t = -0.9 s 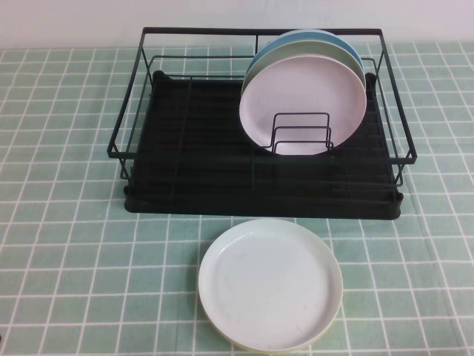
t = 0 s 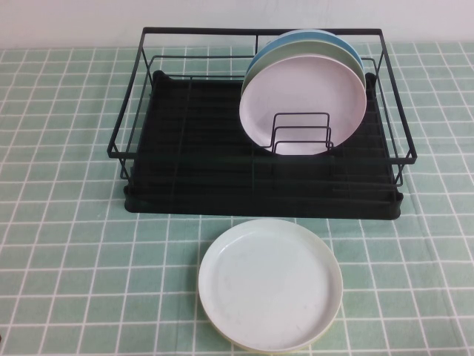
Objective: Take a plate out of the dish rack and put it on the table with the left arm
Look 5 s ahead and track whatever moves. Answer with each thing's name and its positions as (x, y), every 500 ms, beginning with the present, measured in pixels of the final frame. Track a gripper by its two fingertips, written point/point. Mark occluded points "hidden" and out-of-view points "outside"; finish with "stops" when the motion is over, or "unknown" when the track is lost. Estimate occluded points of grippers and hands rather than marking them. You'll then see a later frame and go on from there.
pink plate: (303, 105) (303, 105) (303, 105) (303, 105) (303, 105) (303, 105) (303, 105) (304, 105) (310, 100) (325, 60) (303, 87)
robot's left gripper: outside (2, 324)/(2, 324) outside (33, 253)/(33, 253) (117, 113)/(117, 113) (218, 58)/(226, 69) (264, 50)/(282, 76) (270, 64)/(286, 88) (272, 67)/(286, 83) (275, 38)/(277, 40) (241, 17)/(243, 19)

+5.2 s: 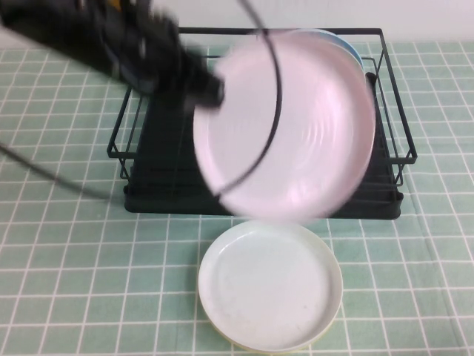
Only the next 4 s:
pink plate: (284, 128) (285, 256) (275, 276) (268, 279) (269, 281) stops
robot's left gripper: (216, 103)/(218, 104) (225, 235)/(226, 235) (216, 257)/(218, 257) (202, 254)/(219, 258) (191, 237)/(209, 243) (150, 169)/(150, 170) (90, 228)/(91, 228) (78, 235)/(79, 235) outside

